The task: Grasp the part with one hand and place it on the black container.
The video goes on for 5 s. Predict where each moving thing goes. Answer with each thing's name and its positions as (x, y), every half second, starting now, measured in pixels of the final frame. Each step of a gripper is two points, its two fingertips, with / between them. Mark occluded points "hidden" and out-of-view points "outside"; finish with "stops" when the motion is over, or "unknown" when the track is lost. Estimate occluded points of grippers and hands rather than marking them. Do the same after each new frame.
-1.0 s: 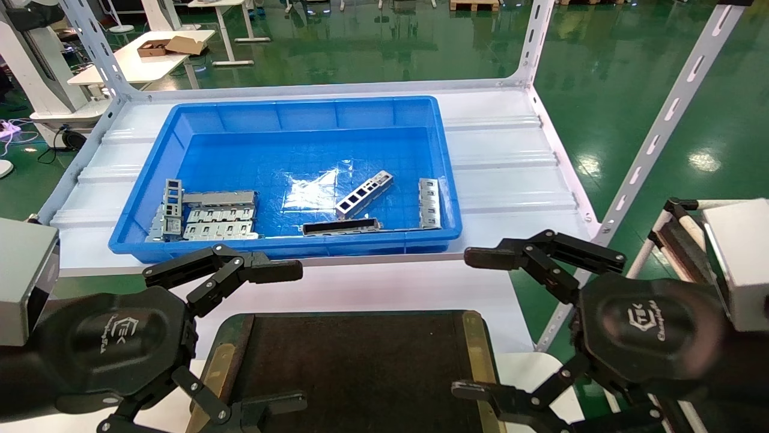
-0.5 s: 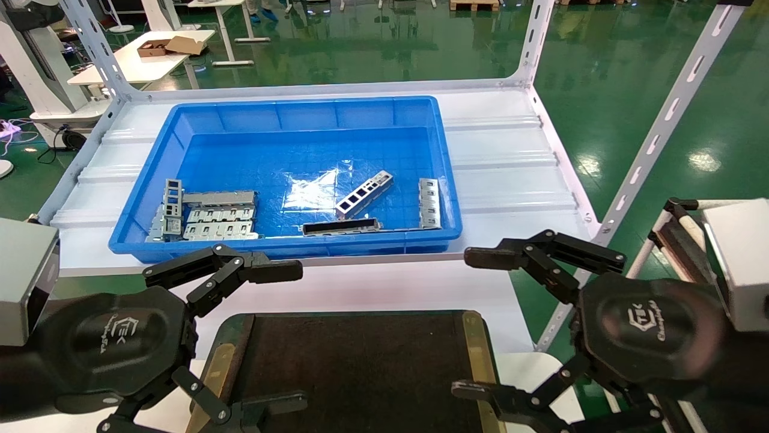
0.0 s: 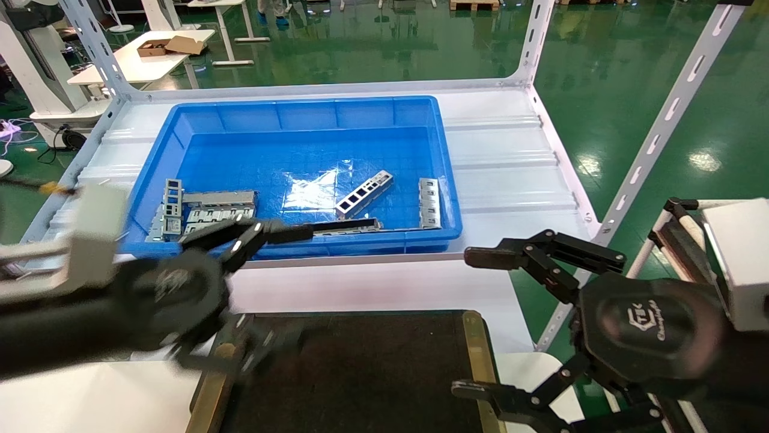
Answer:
perforated silver metal bracket: (364, 194) (364, 194) (364, 194) (364, 194) (364, 193) (365, 183) (382, 149) (398, 257) (401, 372) (384, 357) (367, 342)
robot's left gripper: (331, 302)/(313, 232) (376, 220)/(346, 182) (385, 194)/(354, 166) (373, 196)/(346, 173) (362, 199)/(345, 185) (358, 186)/(350, 181) (375, 148)/(369, 143) (386, 264)/(382, 254) (388, 387)/(382, 379) (372, 354)/(365, 352) (367, 344)/(360, 345)
robot's right gripper: (503, 377)/(505, 274) (503, 377)/(505, 274) (503, 377)/(505, 274) (499, 371)/(501, 278) (489, 351)/(491, 290) (483, 328)/(484, 308) (483, 321)/(483, 315) stops

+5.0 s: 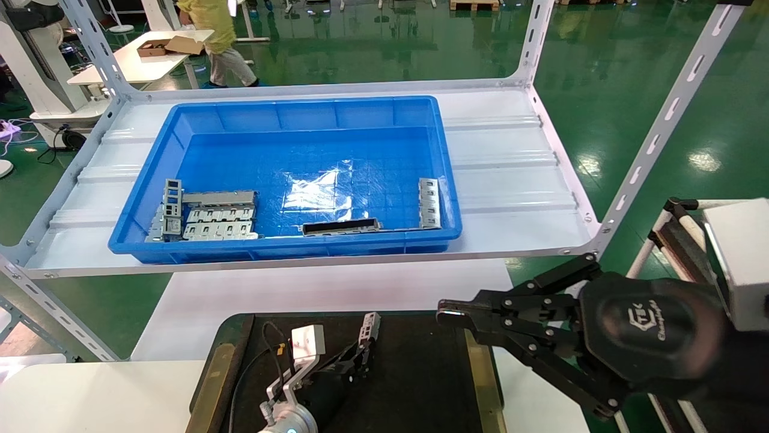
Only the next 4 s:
robot's left gripper: (367, 344)/(360, 345) (361, 348)/(354, 349) (358, 343)/(347, 344) (356, 327)/(332, 326) (371, 343)/(336, 324) (388, 346)/(356, 306) (382, 304)/(350, 252) (369, 245)/(336, 184) (366, 207)/(330, 143)
robot's right gripper: (483, 320)/(483, 315) (483, 320)/(483, 315) (483, 327)/(484, 309) (487, 348)/(490, 292) (498, 369)/(500, 278) (503, 376)/(505, 274) stops

